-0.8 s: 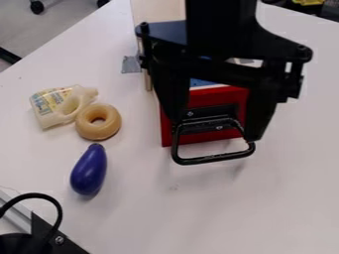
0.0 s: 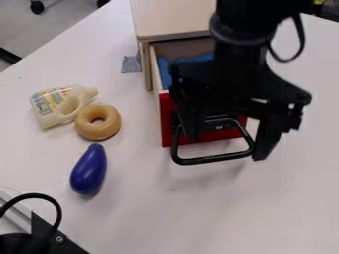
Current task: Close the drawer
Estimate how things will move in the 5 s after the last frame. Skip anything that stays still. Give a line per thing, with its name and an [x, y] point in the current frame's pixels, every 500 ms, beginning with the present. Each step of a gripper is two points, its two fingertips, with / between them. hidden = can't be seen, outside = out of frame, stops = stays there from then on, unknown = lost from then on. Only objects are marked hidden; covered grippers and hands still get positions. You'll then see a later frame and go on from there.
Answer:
red-fronted wooden drawer: [198, 95] [198, 95] [198, 95] [198, 95] [198, 95] [198, 93] [197, 88] [198, 82] [201, 80] [203, 76] [197, 68]
black robot gripper: [193, 141]/[259, 159] [197, 155]/[256, 175] [199, 161]/[253, 180] [193, 152]/[245, 166] [187, 144]/[237, 152] [184, 136]/[231, 140] [183, 127]/[226, 130] [188, 127]/[228, 128] [193, 127]/[230, 126] [196, 123]/[231, 122] [189, 109]/[225, 106]

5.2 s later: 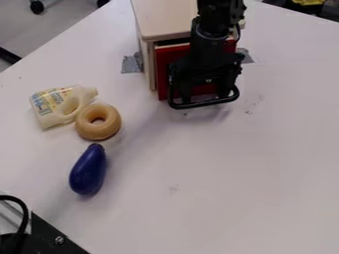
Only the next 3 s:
black robot gripper: [186, 103]/[222, 99] [183, 96]/[219, 91] [179, 93]/[213, 89] [178, 91]/[215, 87] [177, 77]/[218, 73] [178, 74]/[223, 71] [176, 81]/[225, 81]

